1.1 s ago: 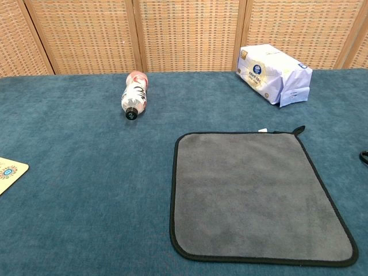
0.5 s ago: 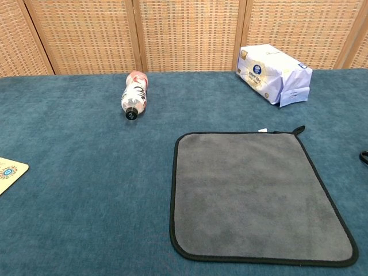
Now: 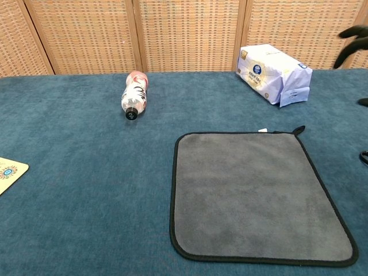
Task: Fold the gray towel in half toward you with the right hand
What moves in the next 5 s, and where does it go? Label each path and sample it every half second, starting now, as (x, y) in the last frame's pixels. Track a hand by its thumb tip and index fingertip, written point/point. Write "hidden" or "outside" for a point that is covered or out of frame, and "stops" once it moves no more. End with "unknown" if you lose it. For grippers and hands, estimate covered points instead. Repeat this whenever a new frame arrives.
gray and green towel: (256, 198) (256, 198) (256, 198) (256, 198) (256, 198) (257, 199) (257, 200) (259, 211) (261, 218) (263, 220) (264, 222)
right robot hand: (358, 102)/(335, 67) (282, 97)/(270, 86) (257, 120)/(249, 111) (254, 134)/(248, 127) (254, 140)/(249, 133) (255, 146)/(252, 138) (262, 158)/(259, 150) (279, 191)/(276, 185) (292, 220)/(286, 210) (299, 237)/(293, 227) (303, 255)/(284, 230)

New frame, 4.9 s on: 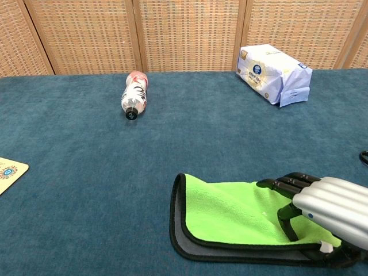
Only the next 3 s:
right robot hand: (302, 251)/(295, 240) (303, 271)/(243, 196) (258, 255)/(218, 212) (231, 254)/(205, 225) (227, 247)/(209, 225) (224, 245)/(213, 233) (223, 257)/(204, 239)

